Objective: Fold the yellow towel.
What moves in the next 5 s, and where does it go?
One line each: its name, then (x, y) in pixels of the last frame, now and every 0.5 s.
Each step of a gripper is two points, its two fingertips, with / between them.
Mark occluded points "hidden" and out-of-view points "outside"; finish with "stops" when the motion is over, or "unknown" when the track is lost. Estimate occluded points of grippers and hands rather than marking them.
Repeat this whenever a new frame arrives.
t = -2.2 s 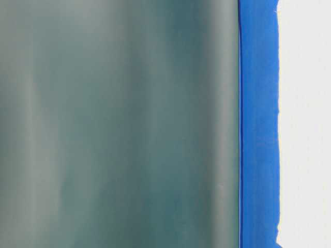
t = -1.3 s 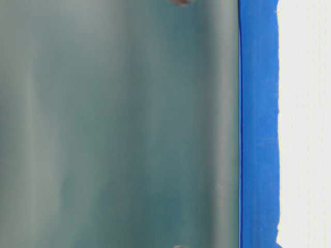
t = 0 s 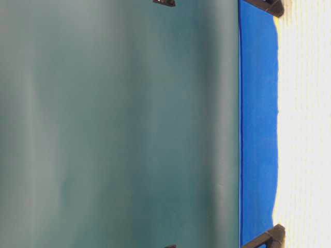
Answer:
yellow striped towel: (309, 124) (306, 124) (298, 124) (295, 124) (313, 132) (320, 131) (323, 128) (326, 124) (327, 121) stops
robot's left gripper: (277, 235)/(282, 231) (278, 236)/(280, 234) (258, 232)/(260, 231) (261, 236)/(263, 235) outside outside outside outside outside outside outside
robot's right gripper: (280, 13)/(277, 10) (269, 17)/(266, 14) (252, 17)/(250, 15) (255, 7)/(254, 5) outside outside outside outside outside outside outside

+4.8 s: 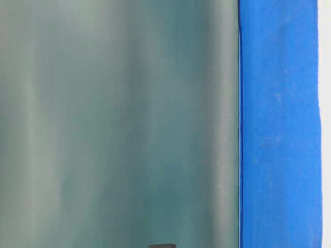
yellow striped towel: (327, 119) (327, 119) (311, 120) (289, 120) (272, 123) (258, 116) (268, 79) (278, 42) (288, 60) (299, 88) (300, 102)
robot's left gripper: outside outside outside outside (234, 246)/outside (195, 150)/(194, 150) outside outside (293, 21)/(296, 18) (298, 82)/(304, 80) (308, 109)/(326, 107)
robot's right gripper: outside outside outside outside (195, 3)/(195, 2) (176, 42)/(177, 40) (172, 70)/(172, 67) (182, 70)/(182, 68) (190, 85)/(190, 82) (203, 124)/(202, 121) (211, 129)/(209, 121)

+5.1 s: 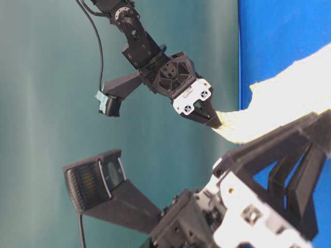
yellow striped towel: (300, 103) (299, 115) (299, 118) (299, 118) (299, 118) (299, 118) (298, 117) (296, 116) (292, 115) (289, 113) (293, 110)
robot's left gripper: (308, 117)/(328, 116) (244, 187)/(258, 203) (196, 203)/(197, 205) (192, 190)/(191, 182) (225, 181)/(228, 160) (245, 168)/(251, 144) (249, 160)/(252, 147) (244, 148)/(244, 146) (228, 146)/(228, 144) (220, 141)/(220, 139) (249, 150)/(249, 148)
robot's right gripper: (213, 132)/(209, 118) (196, 115)/(192, 99) (167, 52)/(167, 42) (173, 47)/(173, 37) (217, 89)/(213, 70) (244, 101)/(238, 80) (257, 99)/(252, 82) (253, 94)/(253, 90) (239, 91)/(238, 87) (231, 83)/(231, 79) (248, 68)/(247, 65)

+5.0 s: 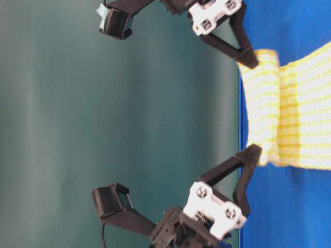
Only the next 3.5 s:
yellow striped towel: (293, 110) (308, 102) (313, 103) (317, 106) stops
robot's left gripper: (250, 150)/(251, 149) (283, 155)/(284, 155) (303, 159)/(305, 158) (329, 157)/outside (308, 161)/(327, 163) (213, 214)/(217, 235) outside outside
robot's right gripper: (250, 68)/(249, 65) (284, 56)/(283, 54) (303, 49)/(301, 48) (330, 45)/(327, 44) (323, 49)/(304, 50) outside/(186, 10) outside outside

